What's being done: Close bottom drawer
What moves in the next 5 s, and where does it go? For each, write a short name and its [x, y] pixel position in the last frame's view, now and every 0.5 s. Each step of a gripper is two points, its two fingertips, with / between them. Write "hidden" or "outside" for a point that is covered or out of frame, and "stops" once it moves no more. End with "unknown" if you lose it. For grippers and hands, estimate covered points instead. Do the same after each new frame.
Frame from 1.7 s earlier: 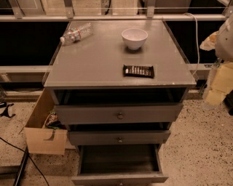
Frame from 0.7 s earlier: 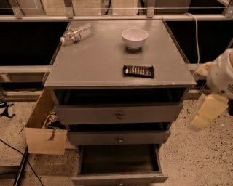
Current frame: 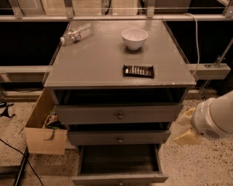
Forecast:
robot gripper with yellow fingers: [177, 122]/[173, 139] [174, 132]/[170, 146] [171, 143]/[168, 152] [168, 157]/[166, 164] [166, 180]/[164, 185] [167, 185]/[166, 185] [163, 185]/[162, 185] [156, 185]/[155, 185] [151, 185]/[151, 185] [149, 185]/[149, 185] outside

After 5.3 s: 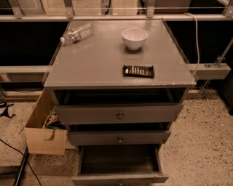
gray wooden drawer with knob: [120, 164] [120, 164] [120, 164] [120, 164] [120, 164] [120, 164] [120, 162] [119, 160] [119, 159] stops
robot gripper with yellow fingers: outside [145, 185]/[145, 185] [144, 185]/[144, 185] [141, 185]/[141, 185] [138, 183]/[138, 185] [136, 182]/[136, 185] [135, 180]/[134, 183] [134, 177]/[133, 179] [133, 175]/[131, 178] [131, 175]/[129, 177] [128, 173]/[126, 175]

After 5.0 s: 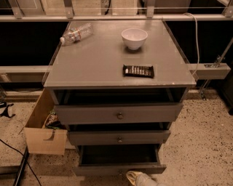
gray wooden drawer with knob: [119, 157] [119, 155] [119, 152] [119, 149] [119, 148] [119, 147] stops
robot gripper with yellow fingers: [128, 173]/[126, 175] [126, 168]/[124, 171] [124, 163]/[123, 166] [124, 160]/[122, 162] [124, 158]/[122, 160] [124, 157]/[122, 159] [123, 155]/[122, 157] [122, 154]/[121, 157] [122, 155]/[121, 158] [122, 157]/[120, 160] [119, 159]/[118, 163]

